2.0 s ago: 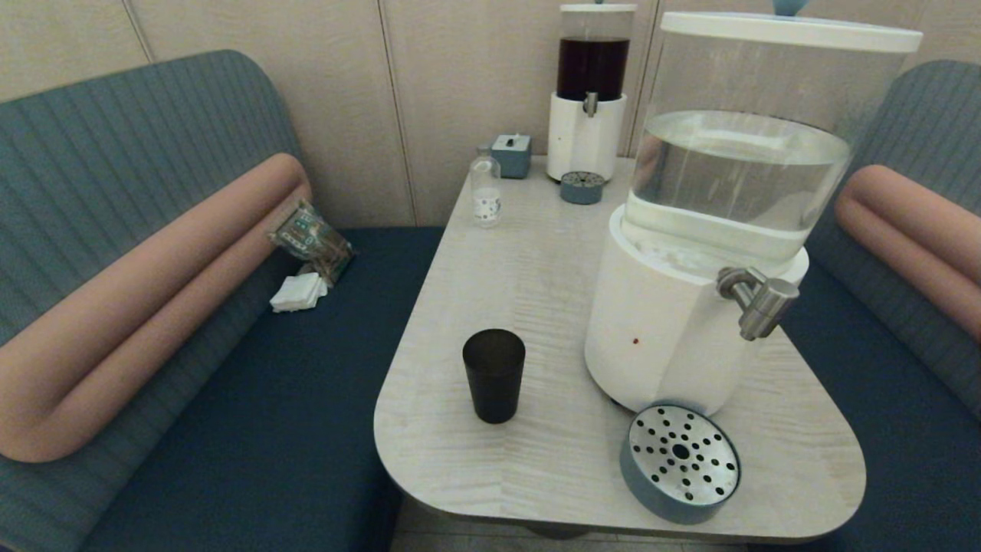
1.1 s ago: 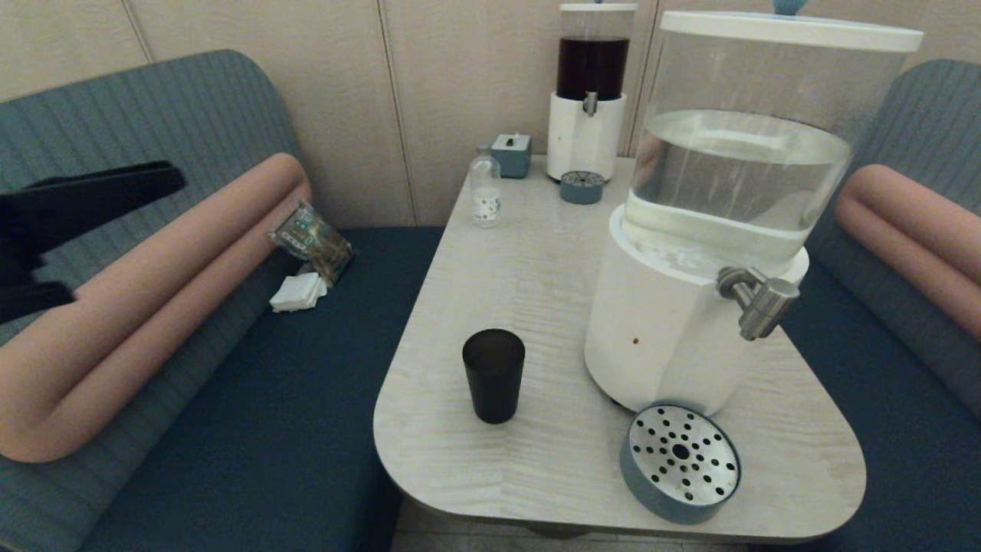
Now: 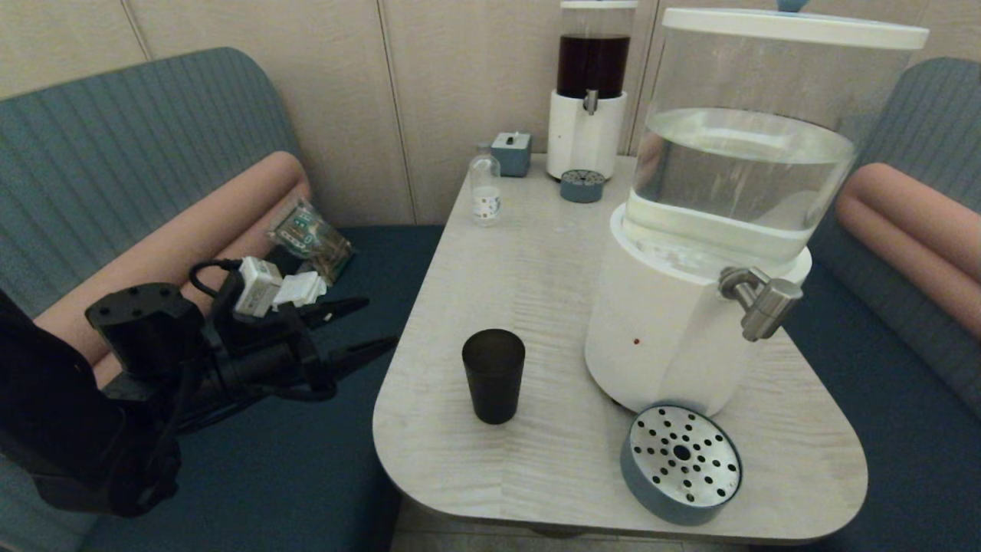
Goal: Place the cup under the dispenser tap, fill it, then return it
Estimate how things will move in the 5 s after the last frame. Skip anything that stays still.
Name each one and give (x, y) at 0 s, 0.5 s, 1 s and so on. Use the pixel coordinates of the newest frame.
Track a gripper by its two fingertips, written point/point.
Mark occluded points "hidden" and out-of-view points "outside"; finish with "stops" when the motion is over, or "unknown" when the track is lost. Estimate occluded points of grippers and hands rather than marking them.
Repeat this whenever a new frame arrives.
black cup: (494, 376) (494, 376) (494, 376) (496, 373) (503, 366) (507, 362) stops
robot's left gripper: (363, 297)/(391, 332) (392, 349)/(406, 398) (416, 343)/(429, 392) (461, 341)/(474, 392) (483, 333)/(502, 381) (498, 336)/(524, 381) (502, 336)/(530, 380) (505, 333)/(533, 377) (503, 338)/(532, 382) (501, 338)/(531, 381) (504, 327)/(533, 370)

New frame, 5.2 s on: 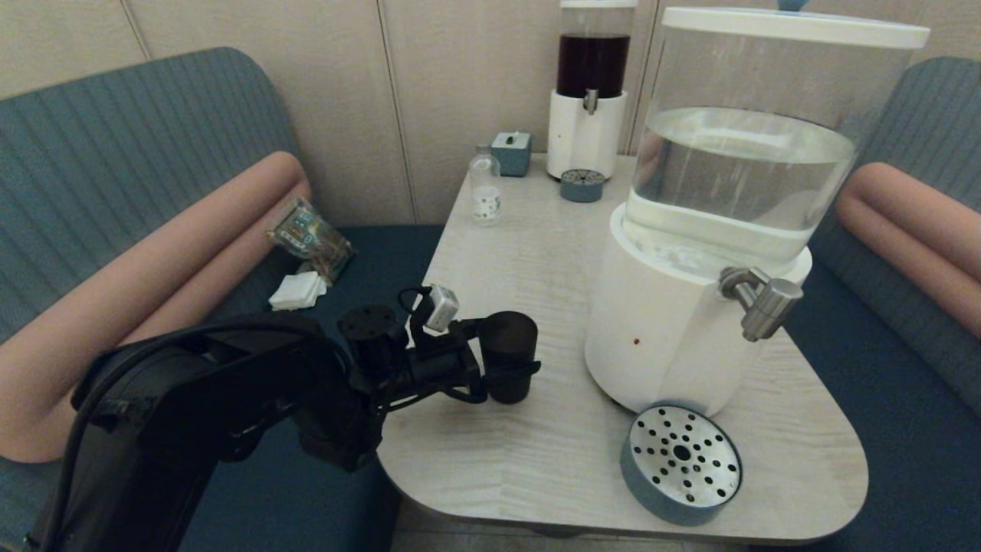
black cup: (509, 357) (508, 351) (505, 346) (504, 346) (536, 366) (595, 396) (655, 412) (677, 410) (688, 409) (697, 410) (705, 411)
robot's left gripper: (507, 317)/(536, 359) (510, 311)/(539, 350) (512, 308)/(541, 347) (517, 316)/(535, 340) (532, 332)/(551, 360) (614, 358)/(644, 400) (672, 366)/(711, 416) (690, 369)/(728, 416) (698, 368)/(734, 412) (707, 359)/(743, 402) (714, 370)/(749, 414)

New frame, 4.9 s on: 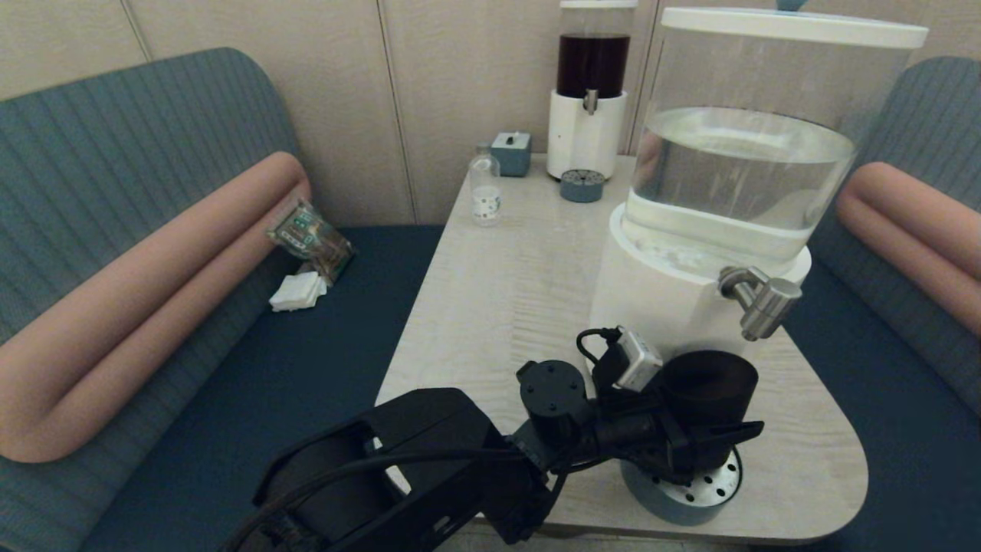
robot's left gripper: (714, 368)/(749, 412) (713, 372)/(748, 416) (712, 374)/(746, 417) (712, 375)/(746, 417) (707, 376)/(748, 428) (703, 371)/(755, 435) (698, 371)/(753, 439) (683, 385)/(740, 457) (656, 385)/(713, 457) (609, 386)/(647, 435) (566, 384)/(567, 385)

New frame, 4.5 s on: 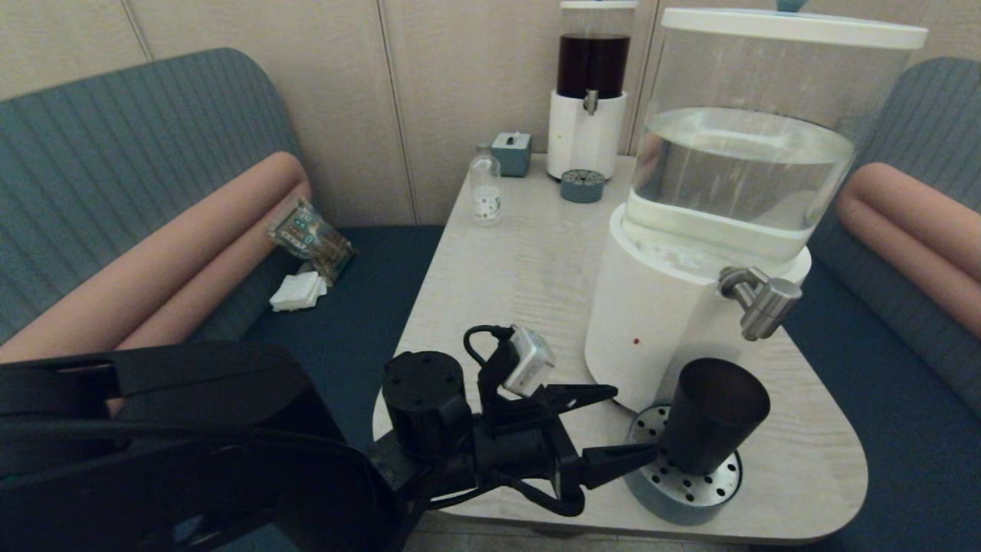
robot's left gripper: (612, 385)/(652, 438) (572, 388)/(573, 389) (392, 236)/(393, 236) outside outside outside outside outside outside stops

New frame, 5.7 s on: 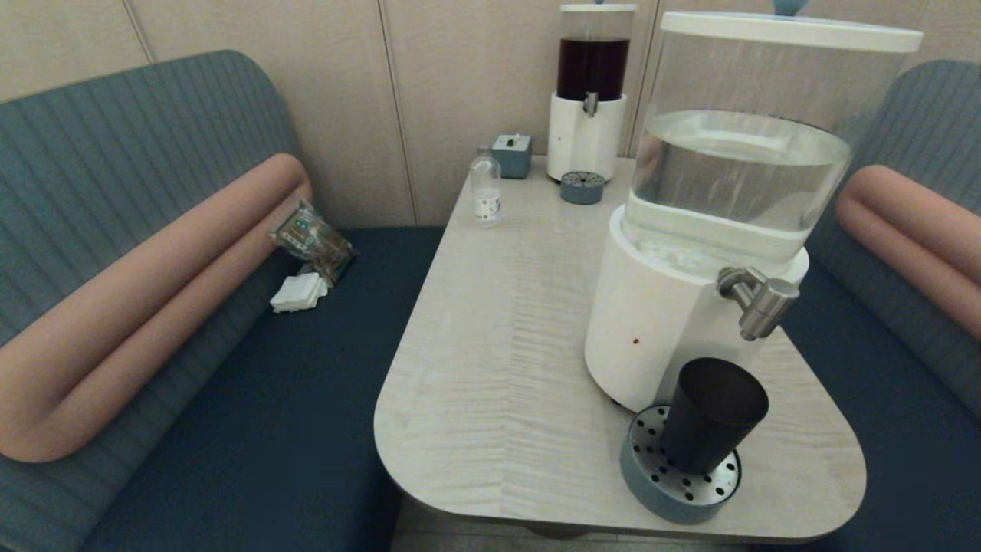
robot's right gripper: outside (979, 234)/(979, 234) (815, 242)/(817, 242) (771, 265)/(773, 265) (777, 281)/(779, 281) (795, 302)/(796, 302) (788, 272)/(790, 272) (792, 279)/(794, 278) (787, 281)/(788, 280) (767, 273)/(768, 272) (751, 271)/(753, 271)

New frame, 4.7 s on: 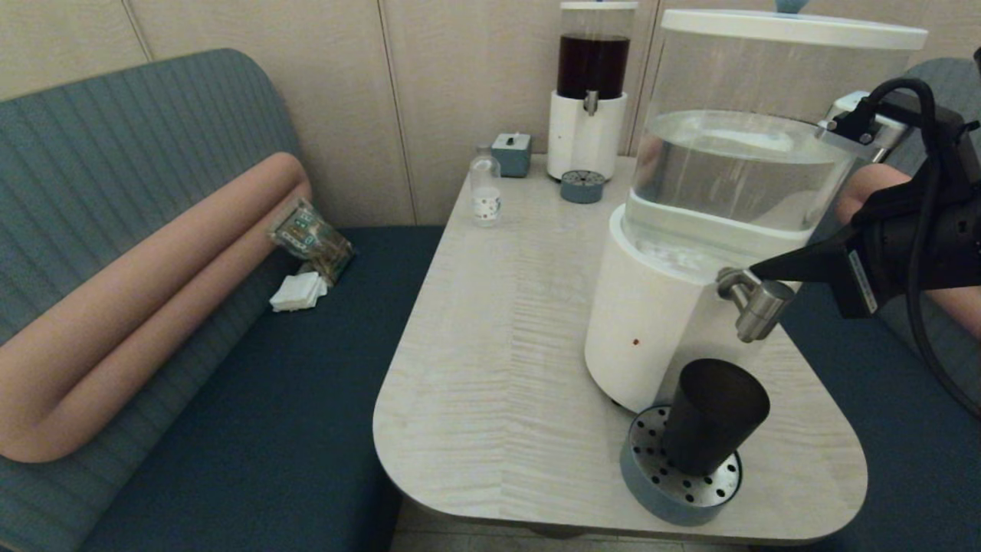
robot's right gripper: (760, 273)/(761, 272) (742, 267)/(744, 266) (731, 269)/(733, 268) (731, 265)/(732, 264) (750, 202)/(751, 201) (882, 189)/(884, 189) outside outside outside outside outside

